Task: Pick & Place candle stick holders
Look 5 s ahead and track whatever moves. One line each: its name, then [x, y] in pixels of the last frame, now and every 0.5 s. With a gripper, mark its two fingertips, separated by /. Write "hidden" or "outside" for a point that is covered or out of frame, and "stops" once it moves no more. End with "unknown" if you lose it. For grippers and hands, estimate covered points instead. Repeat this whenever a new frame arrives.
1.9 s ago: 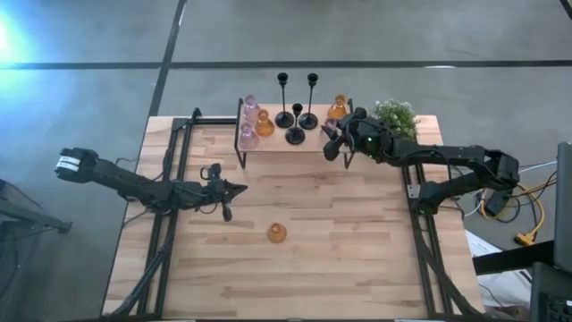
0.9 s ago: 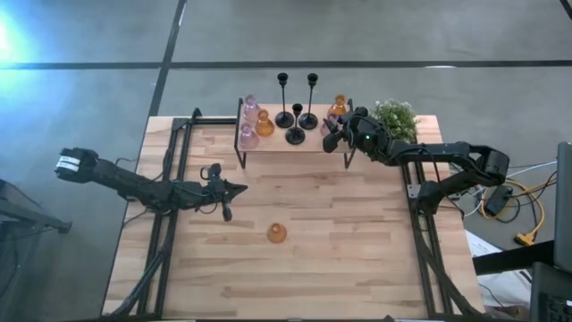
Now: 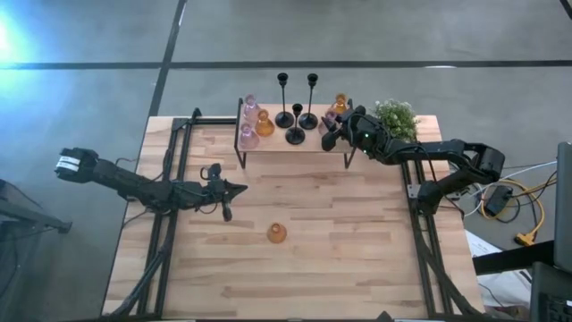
robot's right gripper: [322, 117]/[327, 114] [322, 117]/[327, 113] [320, 120]/[330, 112] [319, 122]/[332, 111] [324, 124]/[337, 113] [328, 133]/[340, 123] [344, 151]/[351, 137] [345, 203]/[339, 185] [322, 230]/[318, 211] [293, 238]/[290, 221] [274, 242]/[272, 224]

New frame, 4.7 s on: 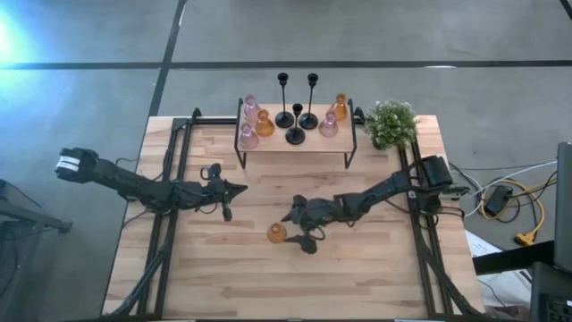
amber glass candle holder: [277, 233] [280, 233] [283, 233] [298, 208] [321, 172] [336, 149] [340, 144] [341, 142] stops
robot's right gripper: [284, 240]/[282, 222] [271, 242]/[270, 226] [270, 237]/[269, 230] [282, 218]/[282, 211] [312, 170]/[316, 164] [330, 140]/[335, 135] [330, 139]/[334, 134] [332, 134]/[336, 130] [335, 132]/[339, 128] [336, 131]/[340, 126] [329, 132]/[333, 128]

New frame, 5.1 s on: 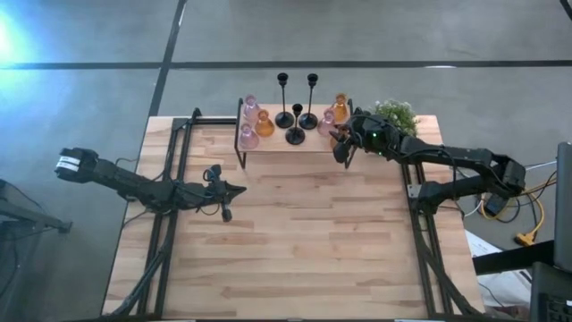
robot's right gripper: [330, 133]/[334, 128] [331, 132]/[335, 127] [331, 131]/[335, 126] [331, 132]/[337, 125] [330, 132]/[337, 123] [327, 134]/[339, 120] [328, 131]/[341, 117] [339, 126]/[352, 111] [362, 129]/[369, 113] [360, 167]/[360, 157] [357, 179]/[357, 179]

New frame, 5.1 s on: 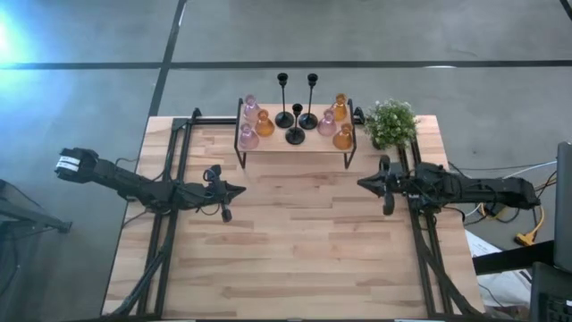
robot's left gripper: [246, 188]/[246, 189] [246, 188]/[246, 189] [246, 188]/[246, 189] [246, 188]/[246, 189] [235, 184]/[235, 184] [227, 188]/[227, 189] stops

